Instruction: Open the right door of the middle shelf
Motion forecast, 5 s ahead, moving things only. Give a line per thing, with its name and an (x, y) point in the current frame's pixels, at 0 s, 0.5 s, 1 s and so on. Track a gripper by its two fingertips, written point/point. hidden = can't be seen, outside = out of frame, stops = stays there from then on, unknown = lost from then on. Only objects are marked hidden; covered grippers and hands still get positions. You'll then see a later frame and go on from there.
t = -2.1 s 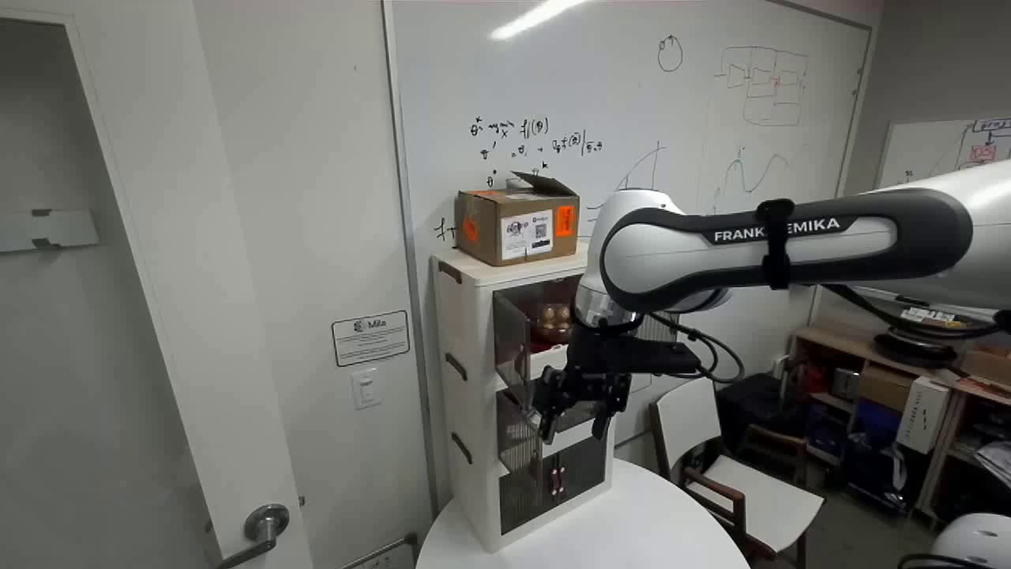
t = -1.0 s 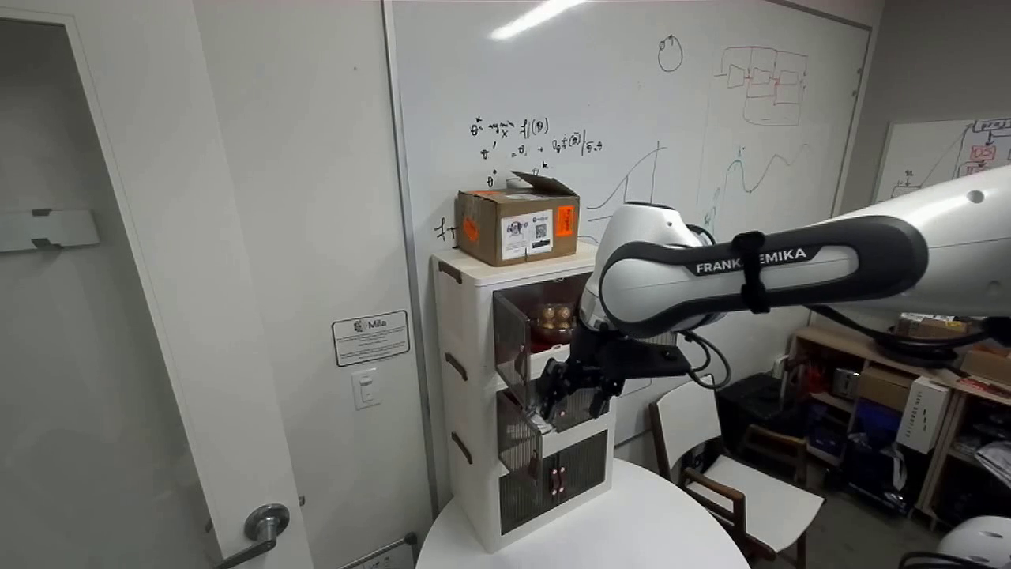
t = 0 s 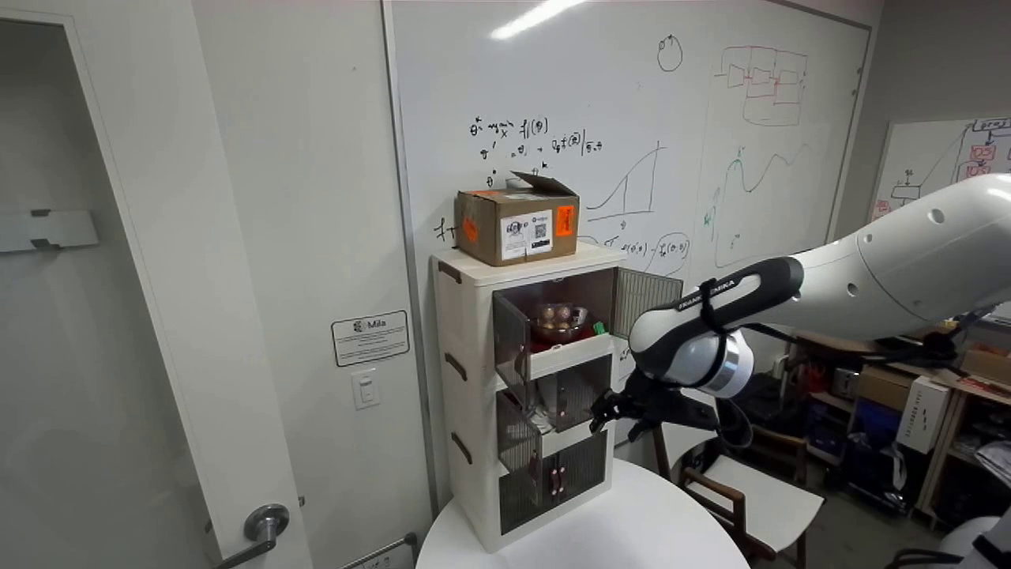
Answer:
gripper: (629, 438)/(594, 433) (632, 453)/(600, 446) (622, 455)/(596, 440) (614, 456)/(593, 437) (612, 456)/(592, 437) (609, 449)/(589, 431) (597, 427)/(581, 414) (597, 421)/(582, 413) (590, 415)/(578, 411) (584, 409)/(573, 410) (576, 409)/(565, 414)

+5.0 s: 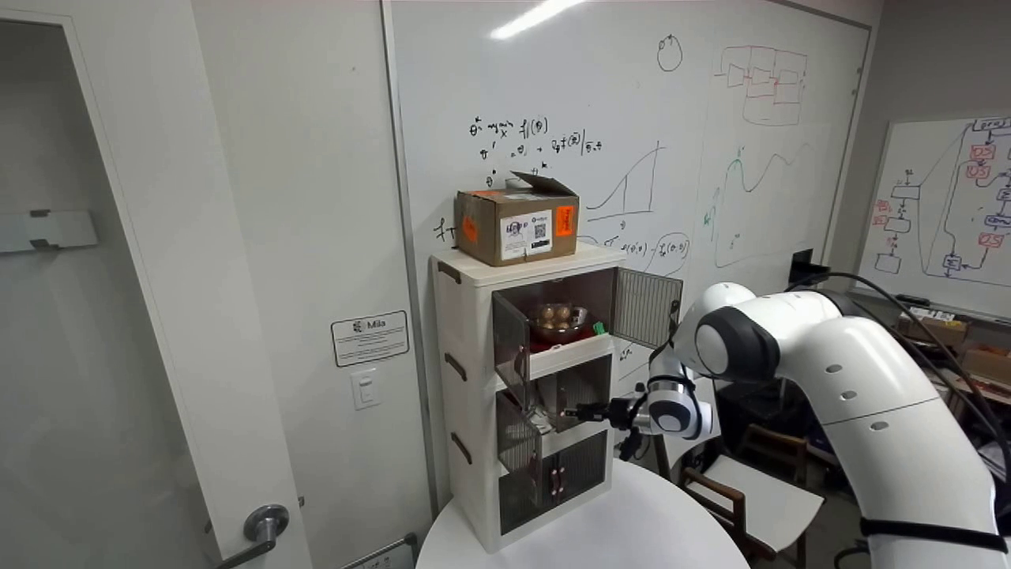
gripper: (576, 409)/(565, 414) (570, 403)/(560, 411) (566, 403)/(559, 412) (565, 402)/(563, 406) (564, 404)/(564, 404) (570, 409)/(569, 409) (579, 412)/(579, 412) (591, 416)/(591, 416) (602, 416)/(602, 417) (611, 413)/(610, 415) (623, 399)/(617, 399)

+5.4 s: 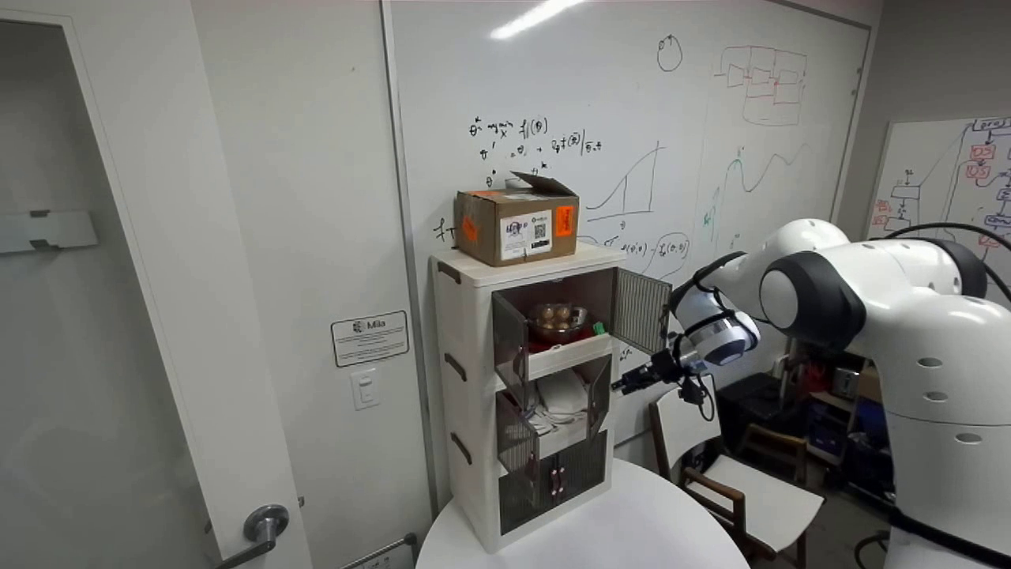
translucent ribbed cabinet door: (599, 401) (599, 401) (599, 401) (599, 401) (599, 401) (599, 401) (599, 401) (605, 403) (617, 405) stops
gripper: (623, 394)/(612, 391) (626, 381)/(606, 375) (635, 380)/(610, 369) (616, 390)/(585, 382) (621, 400)/(588, 391) (616, 368)/(585, 356) (609, 381)/(578, 370) (630, 390)/(597, 383) (659, 394)/(626, 395) (649, 400)/(616, 409) (635, 388)/(601, 397)

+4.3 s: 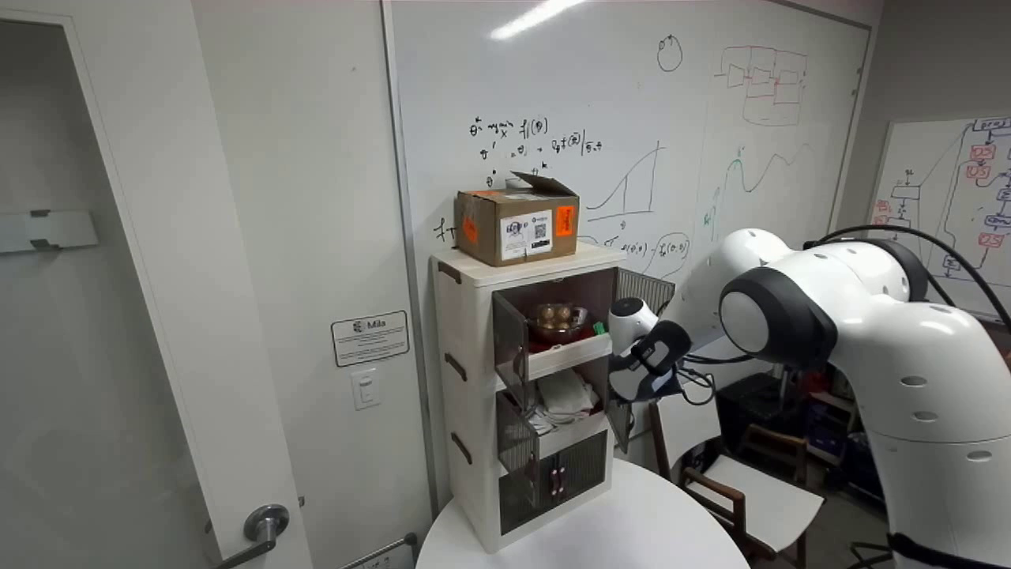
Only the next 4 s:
translucent ribbed cabinet door: (619, 405) (619, 405) (619, 405) (619, 405) (620, 404) (629, 401) (635, 398) stops
gripper: (656, 398)/(623, 404) (638, 394)/(605, 404) (624, 382)/(590, 388) (621, 392)/(588, 396) (614, 401)/(583, 403) (640, 403)/(609, 407) (661, 395)/(631, 399) (657, 403)/(626, 404) (662, 428)/(630, 430)

